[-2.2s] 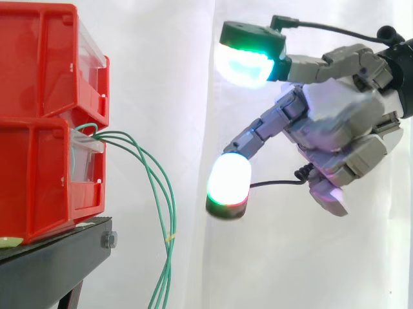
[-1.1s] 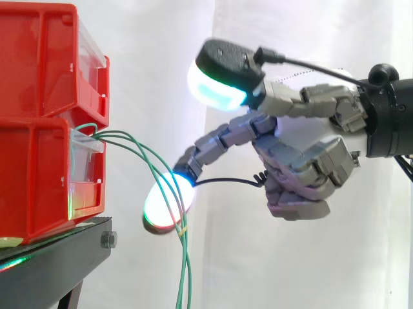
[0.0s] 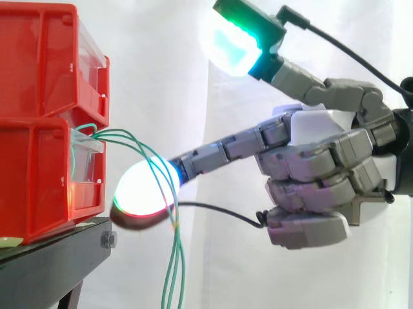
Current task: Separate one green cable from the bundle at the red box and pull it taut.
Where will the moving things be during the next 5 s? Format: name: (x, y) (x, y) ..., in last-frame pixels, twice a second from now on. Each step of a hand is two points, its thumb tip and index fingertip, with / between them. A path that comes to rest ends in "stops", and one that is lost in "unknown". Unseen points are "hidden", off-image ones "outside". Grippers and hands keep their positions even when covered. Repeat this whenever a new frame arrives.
green cable with tape tag: (170, 189) (155, 188) (129, 201) (133, 203) (140, 203) (140, 203) (141, 201) (147, 196) (160, 195) (209, 168) (226, 152)
plain green cable: (163, 193) (174, 187) (168, 192) (154, 193) (149, 197) (149, 197) (147, 192) (142, 184) (151, 181) (189, 164) (210, 145)
plain green cable: (174, 189) (181, 185) (176, 190) (164, 194) (173, 195) (177, 194) (167, 194) (143, 191) (157, 188) (198, 171) (218, 152)
robot hand with glowing fingertips: (219, 46)/(141, 189) (232, 29)/(136, 163) (245, 41)/(144, 172) (244, 47)/(146, 177) (238, 60)/(148, 189) (234, 66)/(133, 195) (239, 55)/(125, 187) (249, 48)/(123, 185) (252, 59)/(134, 192) (257, 62)/(176, 169) (233, 111)/(195, 151)

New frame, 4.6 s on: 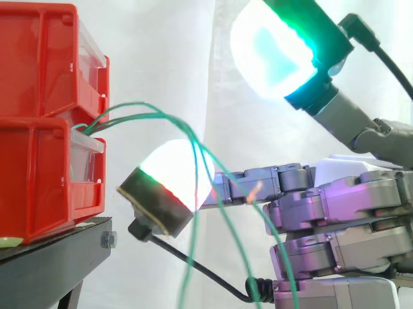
green cable with tape tag: (219, 163) (228, 149) (234, 155) (272, 152) (276, 141) (268, 135) (267, 159) (279, 146) (283, 141) (285, 139) (285, 138)
plain green cable: (196, 161) (213, 142) (219, 147) (251, 140) (257, 131) (252, 126) (256, 154) (248, 132) (250, 127) (256, 126) (256, 125)
plain green cable: (206, 167) (221, 148) (228, 154) (261, 146) (266, 136) (260, 131) (259, 156) (227, 147) (176, 172) (116, 201) (116, 204)
robot hand with glowing fingertips: (257, 63)/(184, 164) (227, 123)/(198, 148) (232, 131)/(205, 153) (278, 135)/(256, 162) (286, 127)/(266, 155) (280, 124)/(262, 149) (296, 159)/(277, 182) (329, 142)/(292, 170) (320, 133)/(298, 166) (310, 130)/(301, 164) (336, 121)/(300, 163)

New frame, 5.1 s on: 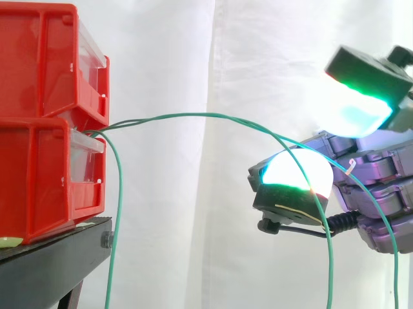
green cable with tape tag: (285, 138) (283, 144) (270, 147) (257, 149) (253, 148) (252, 147) (252, 142) (252, 142) (251, 130) (250, 121) (248, 103)
plain green cable: (256, 126) (252, 129) (246, 136) (240, 144) (210, 168) (173, 196) (152, 204) (135, 209) (128, 206) (124, 204) (131, 204)
plain green cable: (120, 205) (106, 204) (110, 204) (114, 204) (109, 205) (102, 206) (103, 206) (103, 206) (101, 206) (103, 206) (114, 206)
robot hand with glowing fingertips: (341, 118)/(300, 163) (303, 134)/(298, 169) (315, 142)/(311, 174) (327, 149)/(323, 178) (349, 156)/(347, 183) (373, 162)/(374, 189) (366, 157)/(365, 183) (365, 153)/(363, 178) (387, 133)/(385, 158) (399, 120)/(398, 145) (387, 102)/(384, 127)

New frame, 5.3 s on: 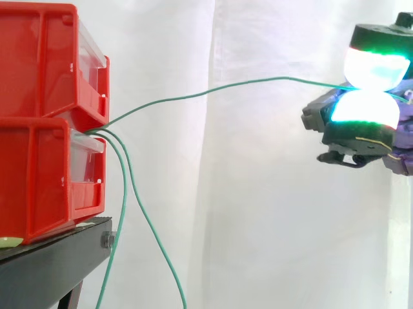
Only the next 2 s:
green cable with tape tag: (245, 82) (248, 74) (248, 71) stops
robot hand with glowing fingertips: (372, 78)/(367, 103) (366, 69)/(361, 94) (364, 65)/(358, 91) stops

